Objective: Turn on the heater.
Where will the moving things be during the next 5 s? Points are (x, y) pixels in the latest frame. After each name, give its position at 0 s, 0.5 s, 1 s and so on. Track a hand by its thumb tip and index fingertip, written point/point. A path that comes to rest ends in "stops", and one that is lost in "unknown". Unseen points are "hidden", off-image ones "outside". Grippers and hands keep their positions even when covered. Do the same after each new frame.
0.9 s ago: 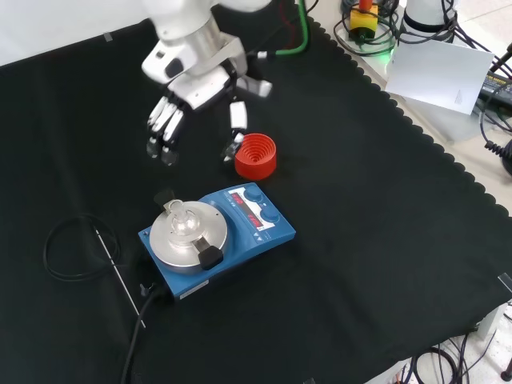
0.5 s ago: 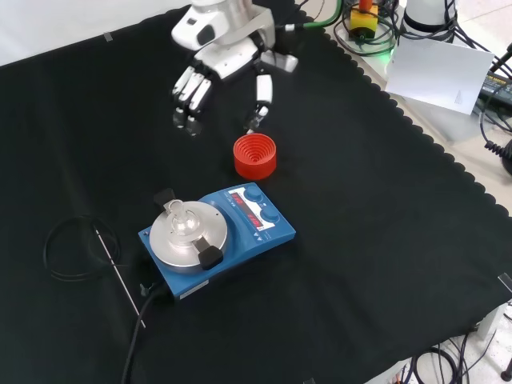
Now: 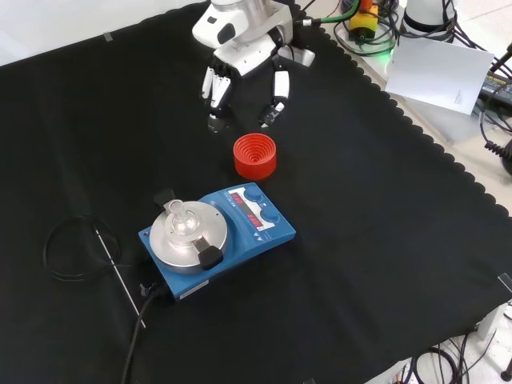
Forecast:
white five-fingered robot hand: (263, 125)/(214, 127) (280, 128)/(238, 139) (303, 147)/(265, 164) (306, 157)/(266, 179) (307, 163)/(266, 187) (307, 168)/(267, 194) (308, 173)/(268, 201) (308, 177)/(269, 207) (306, 180)/(267, 209) stops

